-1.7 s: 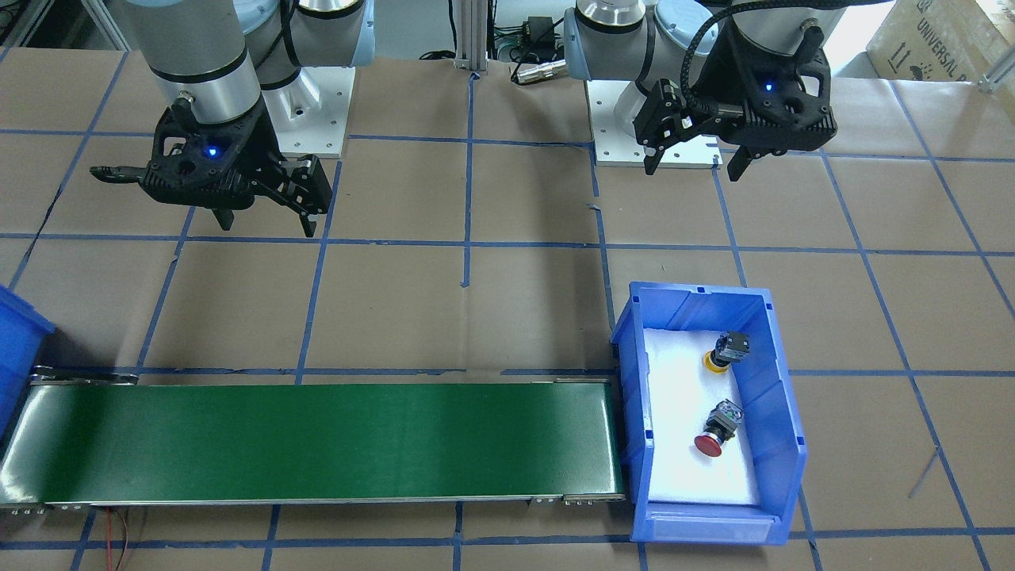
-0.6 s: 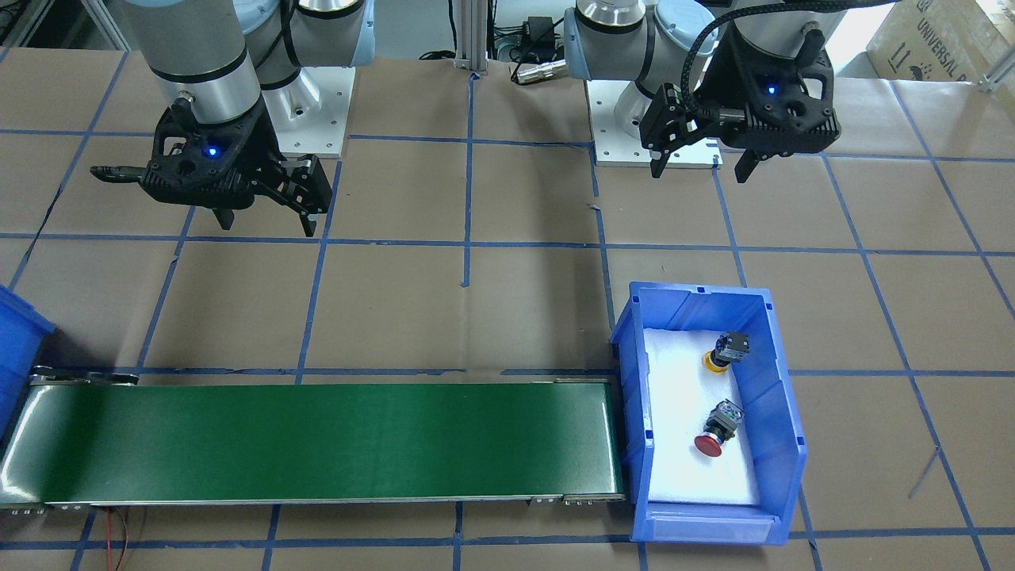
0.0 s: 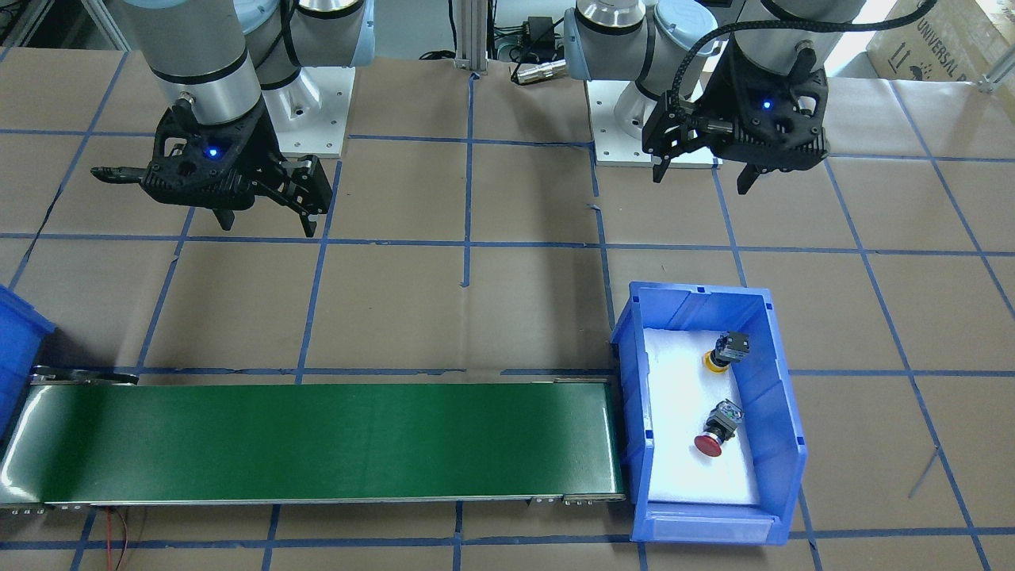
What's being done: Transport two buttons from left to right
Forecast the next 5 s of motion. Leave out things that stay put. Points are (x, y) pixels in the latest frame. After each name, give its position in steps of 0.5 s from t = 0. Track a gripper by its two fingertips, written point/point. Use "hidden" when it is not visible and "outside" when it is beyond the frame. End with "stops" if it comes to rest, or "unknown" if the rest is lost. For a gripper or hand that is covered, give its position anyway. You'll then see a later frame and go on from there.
robot's left gripper: (737, 184)/(657, 173) (727, 254)/(658, 217) (747, 305)/(696, 252) (732, 334)/(704, 273) (723, 353)/(712, 291) (726, 347)/(719, 287) (731, 350)/(724, 291) (734, 358)/(727, 300) (727, 355)/(722, 314) (730, 349)/(727, 328) (737, 344)/(731, 323)

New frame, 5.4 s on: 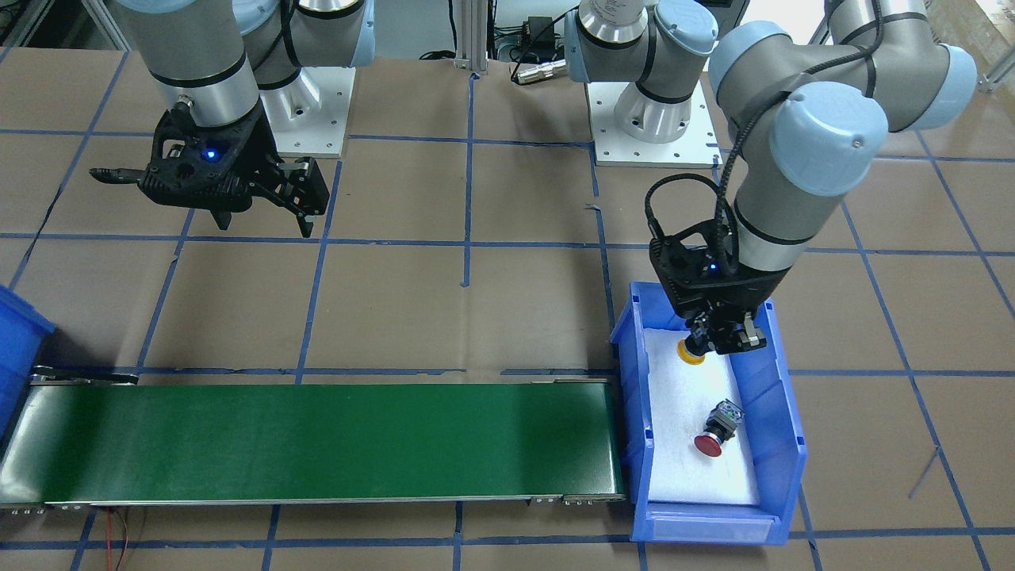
yellow push button: (704, 343) (626, 364) (587, 384) (573, 404) (560, 423) (559, 428) (563, 428) (559, 434) (555, 440) (548, 444) (538, 444)
robot's left gripper: (699, 338)/(690, 316) (608, 355)/(601, 332) (573, 390)/(569, 367) (548, 421)/(545, 397) (545, 421)/(542, 398) (545, 418)/(542, 391) (545, 417)/(541, 387) (546, 416)/(542, 384) (607, 440)/(587, 376) (734, 450)/(682, 391) (762, 443)/(706, 394)

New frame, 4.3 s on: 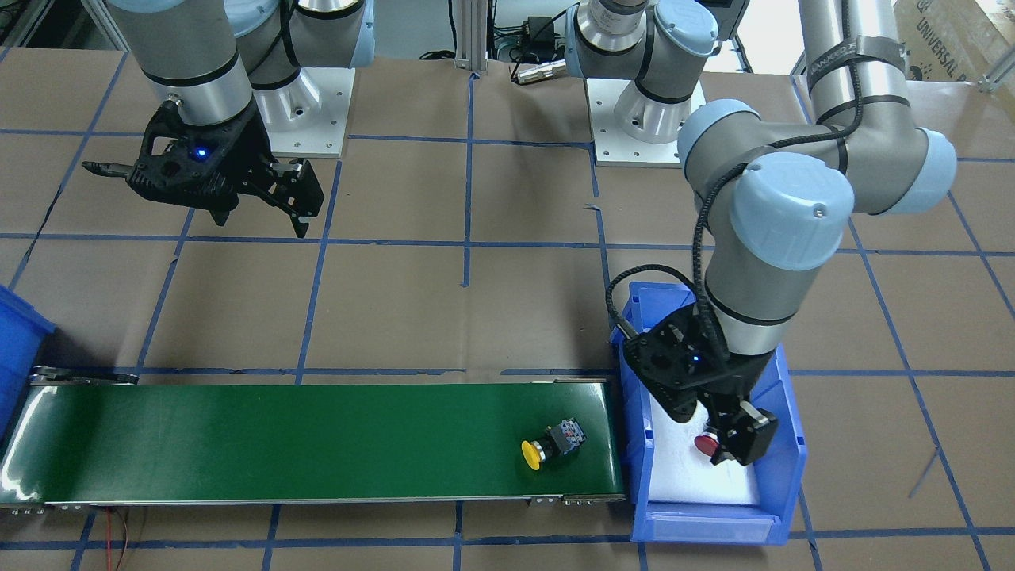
yellow push button: (552, 444) (542, 444) (531, 444) (521, 444) (510, 444) (499, 444) (489, 444) (478, 445) (467, 446) (457, 446) (446, 446)
red push button: (718, 428) (718, 428) (718, 428) (718, 428) hidden hidden hidden hidden (668, 401) (610, 402) (573, 412)
robot's left gripper: (697, 450)/(654, 386) (766, 449)/(708, 398) (736, 428)/(686, 382) (725, 424)/(678, 379) (718, 426)/(674, 385) (711, 428)/(678, 398) (713, 426)/(691, 409) (717, 411)/(690, 398) (663, 404)/(637, 387) (592, 397)/(573, 374) (544, 413)/(536, 386)

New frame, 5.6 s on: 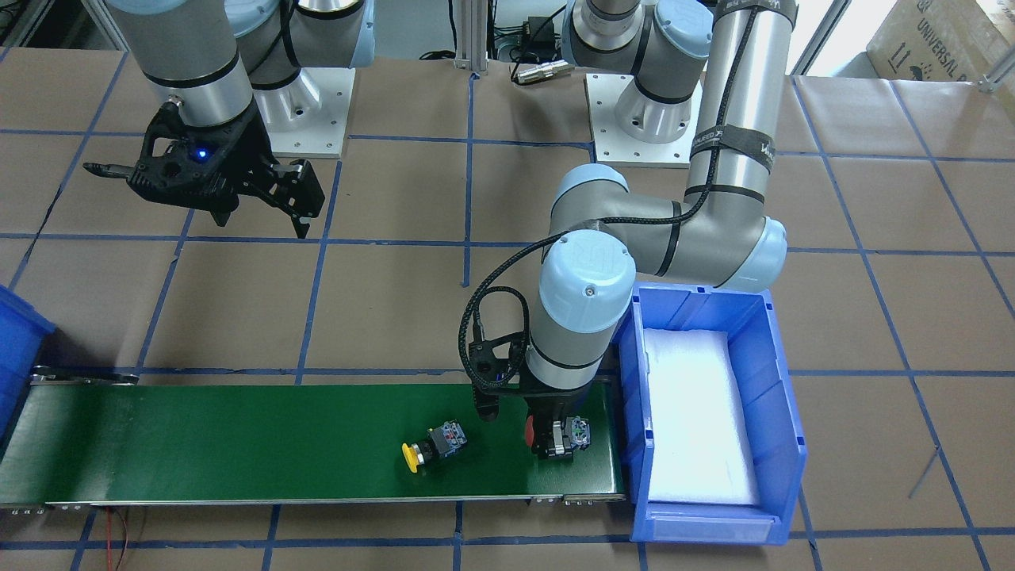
yellow push button: (435, 446) (423, 446) (412, 446) (401, 447) (390, 447) (380, 447) (370, 447) (359, 447) (348, 448) (336, 448) (324, 449)
red push button: (557, 433) (543, 437) (531, 439) (521, 439) (511, 439) (501, 439) (490, 439) (480, 439) (469, 440) (457, 440) (446, 441)
robot's left gripper: (536, 429)/(532, 402) (539, 428)/(533, 387) (619, 388)/(593, 324) (728, 237)/(666, 188) (747, 176)/(668, 158) (752, 161)/(672, 157) (760, 158)/(682, 162) (751, 160)/(674, 163) stops
robot's right gripper: (303, 234)/(230, 223) (303, 234)/(230, 223) (302, 234)/(230, 223) (300, 234)/(227, 223) (303, 237)/(230, 227) (297, 274)/(221, 290) (274, 325)/(200, 356) (267, 369)/(191, 402) (263, 388)/(186, 423) (262, 401)/(184, 434) (263, 396)/(185, 417)

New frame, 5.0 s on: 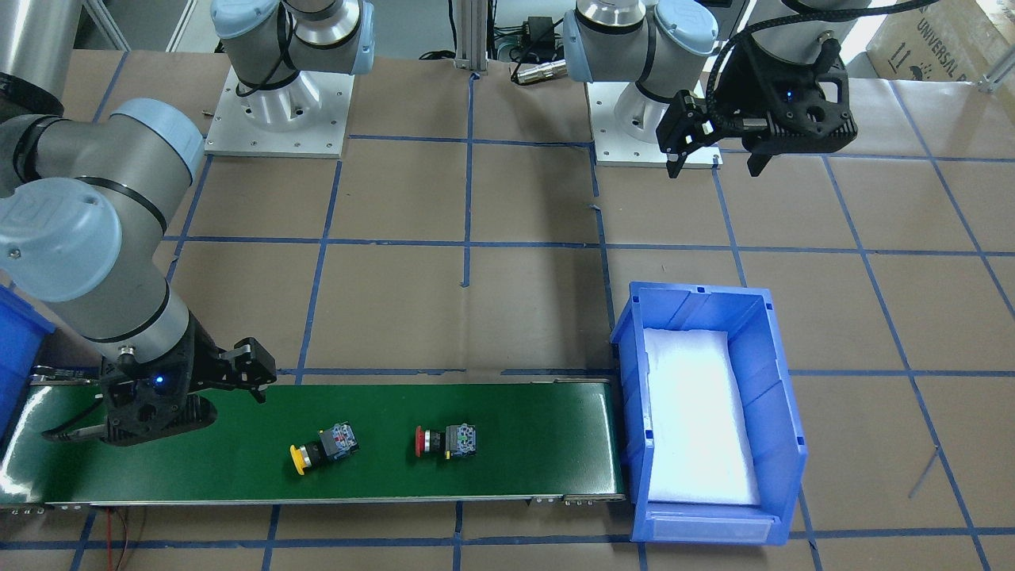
yellow push button: (323, 449) (312, 449) (301, 449) (289, 449) (278, 449) (267, 449) (257, 449) (247, 449) (236, 449) (226, 449) hidden
red push button: (446, 441) (434, 441) (423, 441) (412, 441) (402, 443) (390, 443) (380, 443) (369, 443) (359, 443) (349, 443) (339, 443)
robot's right gripper: (262, 396)/(185, 416) (254, 400)/(179, 403) (262, 403)/(186, 403) (270, 415)/(196, 415) (273, 423)/(199, 428) (274, 423)/(200, 444) (274, 428)/(201, 456) (271, 427)/(199, 457) (266, 425)/(196, 455) (260, 425)/(191, 454) (228, 430)/(168, 452)

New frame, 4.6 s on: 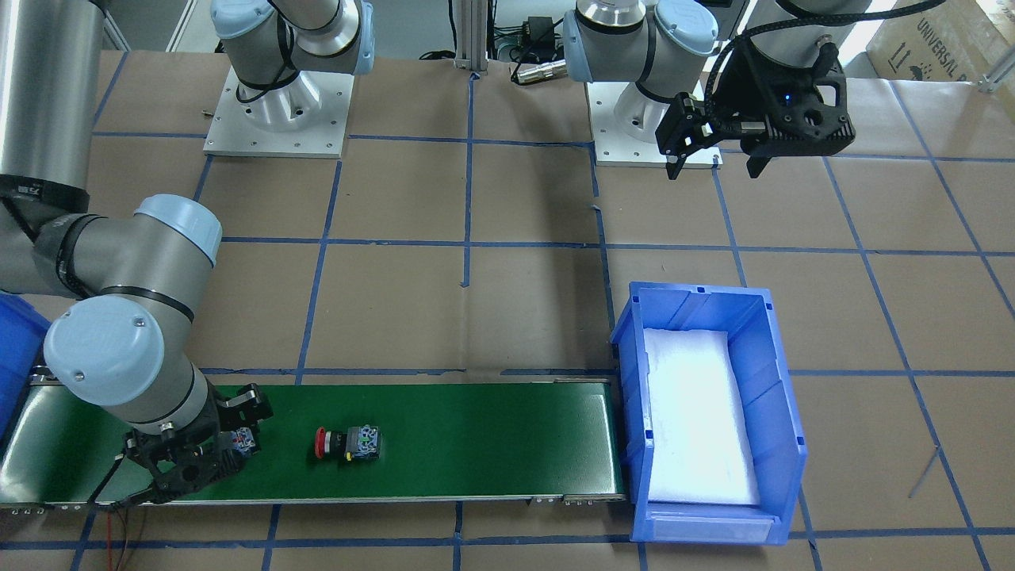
red push button: (347, 443) (337, 443) (327, 443) (317, 443) (307, 443) (297, 443) (286, 443) (276, 443) (266, 444) (256, 444) (246, 444)
robot's right gripper: (257, 426)/(189, 454) (218, 428)/(156, 450) (63, 377)/outside outside outside outside outside outside outside outside outside

